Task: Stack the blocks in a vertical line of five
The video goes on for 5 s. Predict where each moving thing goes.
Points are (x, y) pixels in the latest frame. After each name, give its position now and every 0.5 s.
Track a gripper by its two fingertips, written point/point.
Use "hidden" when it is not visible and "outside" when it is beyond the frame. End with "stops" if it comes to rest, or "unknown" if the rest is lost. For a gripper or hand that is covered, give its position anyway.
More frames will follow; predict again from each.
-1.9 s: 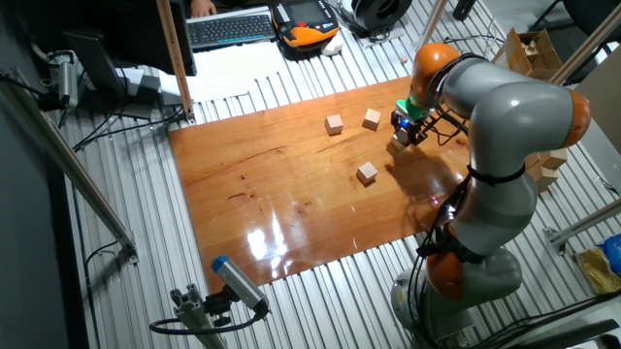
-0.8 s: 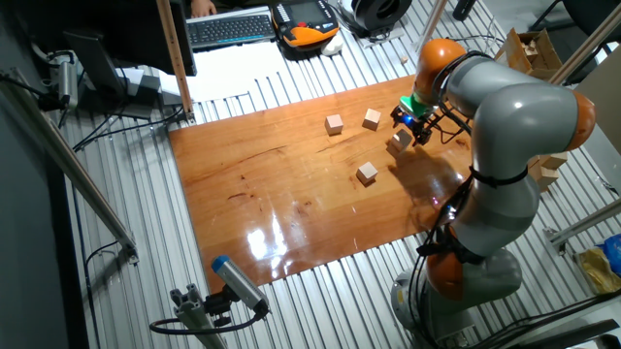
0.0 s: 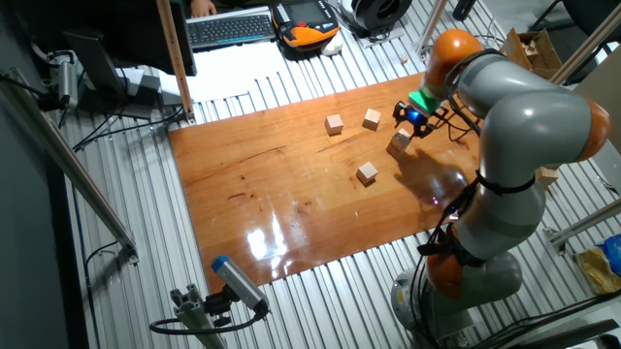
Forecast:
gripper: (395, 126)/(409, 137) (399, 131)/(405, 134) (398, 134)/(398, 134) (389, 141)/(389, 141) (383, 152)/(383, 152) (379, 159)/(379, 159) (376, 159)/(379, 162) (371, 155)/(379, 165) (368, 152)/(383, 168) stops

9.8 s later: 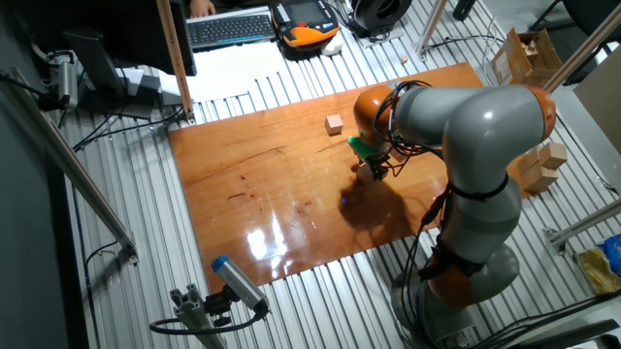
small wooden cube: (367, 174) (366, 173) (366, 172) (369, 169) (371, 167) (376, 163) (384, 154) (392, 144) (399, 137) (405, 131) (408, 127)
gripper: (361, 162)/(373, 176) (361, 163)/(373, 176) (362, 165)/(371, 175) (362, 165)/(372, 175) (363, 164)/(373, 173) (368, 161)/(378, 169) (376, 153)/(386, 161) (385, 141)/(396, 149) (391, 136)/(401, 145) (397, 129)/(407, 138) (401, 126)/(410, 135)

